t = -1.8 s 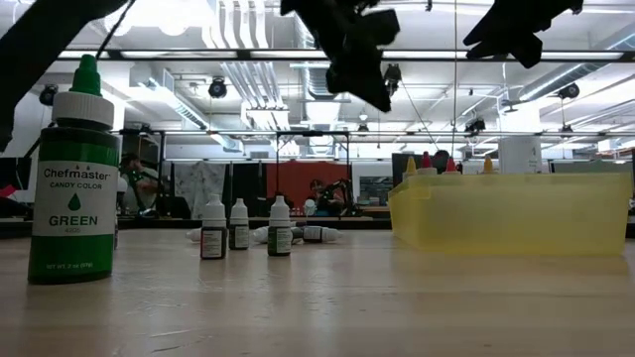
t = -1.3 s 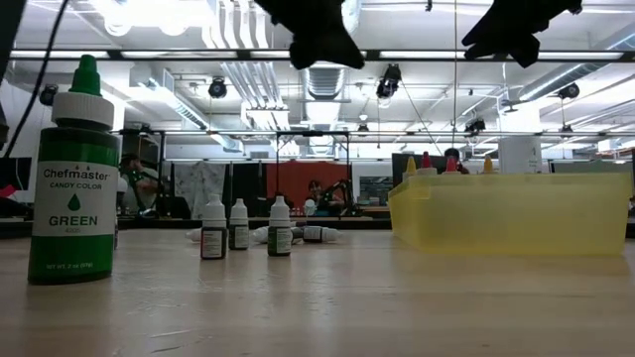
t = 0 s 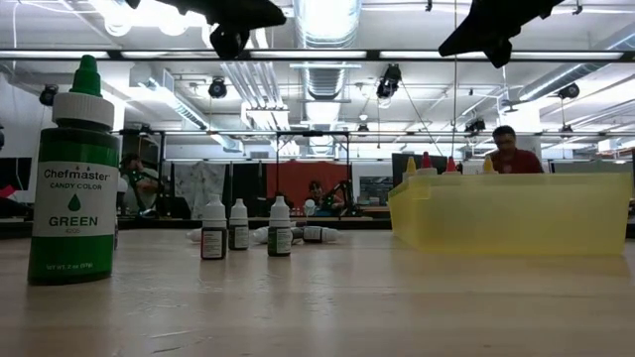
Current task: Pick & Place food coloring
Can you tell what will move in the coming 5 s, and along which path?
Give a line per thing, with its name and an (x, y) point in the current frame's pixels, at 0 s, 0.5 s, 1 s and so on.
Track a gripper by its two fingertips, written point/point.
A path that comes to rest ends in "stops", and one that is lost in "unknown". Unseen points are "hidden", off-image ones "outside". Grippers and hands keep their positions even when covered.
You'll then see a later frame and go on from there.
robot's left gripper: (285, 16)/(285, 16) outside outside outside outside outside (124, 55)/(26, 2) (141, 77)/(53, 40) (134, 109)/(43, 78) (119, 135)/(34, 111) (97, 125)/(58, 113)

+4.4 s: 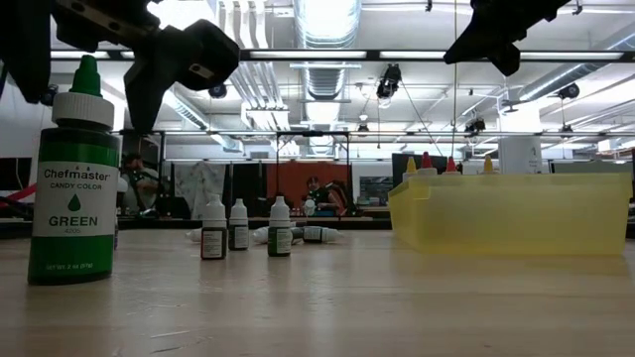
large green food coloring bottle: (75, 178) (77, 179) (135, 146) (273, 83) (316, 81) (354, 86) (383, 97) (398, 110) (417, 103) (431, 87) (431, 67)
robot's left gripper: (126, 128)/(36, 101) (99, 127)/(56, 113) (153, 104)/(126, 94) (275, 59)/(267, 51) (314, 59)/(311, 53) (350, 61)/(349, 55) (389, 76)/(390, 72) (395, 91)/(396, 87) (410, 78)/(413, 72) (420, 60)/(423, 54) (425, 43)/(429, 36)
robot's right gripper: (444, 61)/(444, 61) (444, 61)/(444, 61) (444, 60)/(444, 60) (448, 21)/(448, 21) (476, 9)/(476, 9) (477, 17)/(477, 17) (476, 18)/(476, 18) (477, 27)/(477, 27) stops

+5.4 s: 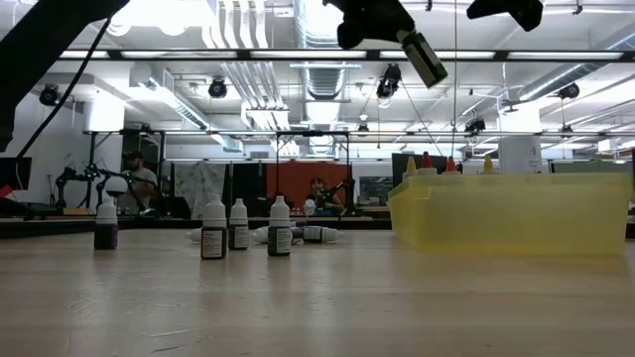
large green food coloring bottle: (421, 54) (413, 51) (409, 50) (409, 50) (409, 50) (412, 52) (416, 54) (432, 48) (452, 56) (471, 67) (484, 89)
robot's left gripper: (408, 33)/(412, 26) (404, 23)/(408, 15) (398, 31)/(402, 22) (400, 28)/(404, 19) (398, 31)/(401, 22) (400, 28)/(404, 19) (399, 30)/(403, 18) (393, 35)/(397, 20) (383, 48)/(389, 32) (374, 59)/(380, 45) (366, 66)/(373, 52)
robot's right gripper: (468, 16)/(468, 17) (448, 27)/(451, 41) (423, 21)/(426, 43) (401, 21)/(402, 45) (399, 26)/(401, 47) (403, 34)/(404, 45) (406, 38)/(406, 48) (421, 36)/(423, 45) (448, 43)/(451, 52) (465, 57)/(467, 68) (473, 74)/(473, 85)

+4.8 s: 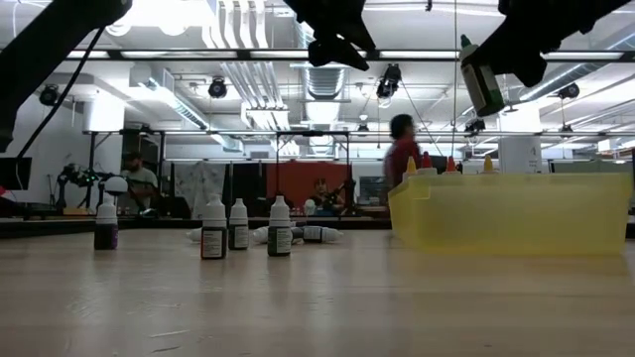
large green food coloring bottle: (480, 76) (482, 99) (477, 116) (477, 138) (477, 150) (478, 159) (468, 142) (456, 124) (437, 97) (432, 44) (430, 1)
robot's left gripper: (367, 65)/(374, 51) (364, 68)/(372, 55) (362, 70)/(370, 57) (361, 71)/(369, 59) (360, 72)/(368, 60) (360, 72)/(368, 60) (361, 72)/(369, 59) (370, 60)/(376, 44) (370, 53)/(375, 35) (387, 29)/(390, 8) (406, 2)/outside
robot's right gripper: (471, 64)/(471, 74) (478, 85)/(477, 95) (469, 100)/(468, 109) (473, 135)/(473, 142) (471, 138)/(471, 144) (473, 148)/(473, 154) (464, 137)/(464, 145) (449, 111)/(450, 118) (428, 92)/(430, 100) (429, 22)/(430, 35) outside

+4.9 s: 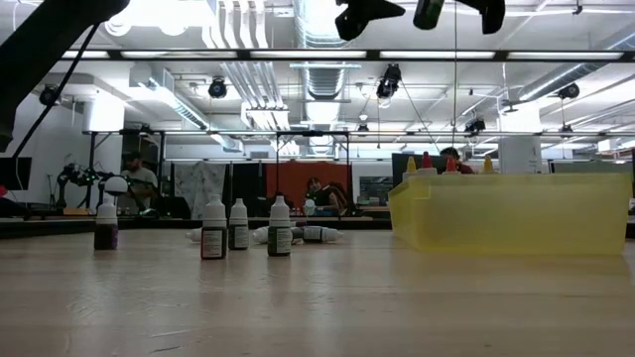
large green food coloring bottle: (432, 1) (423, 1) (415, 0) (408, 0) (406, 3) (404, 5) (402, 8) stops
robot's left gripper: (403, 6)/outside (414, 5)/outside (419, 5)/outside outside outside (416, 5)/outside (413, 10)/outside stops

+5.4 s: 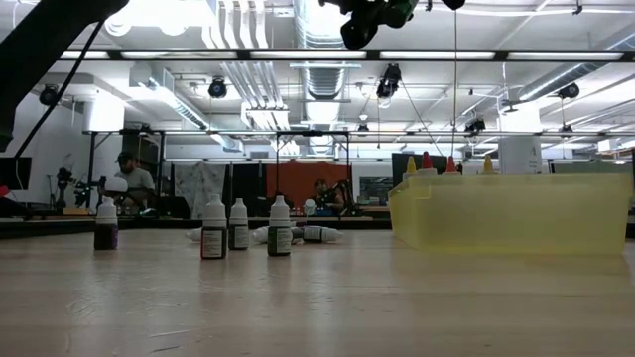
large green food coloring bottle: (398, 8) (398, 8) (399, 8) (399, 8) (426, 15) (456, 59) (470, 107) (465, 134) (469, 143) (474, 160) (476, 179)
robot's left gripper: (410, 10)/outside (410, 10)/outside (410, 10)/outside (410, 10)/outside (406, 19)/outside (394, 22)/outside (391, 27)/(393, 2) stops
robot's right gripper: outside outside outside outside outside (454, 34)/(451, 45) (465, 91)/(463, 97) (457, 111)/(459, 115) (463, 120)/(469, 123) (468, 137)/(475, 139) (468, 158)/(477, 159)

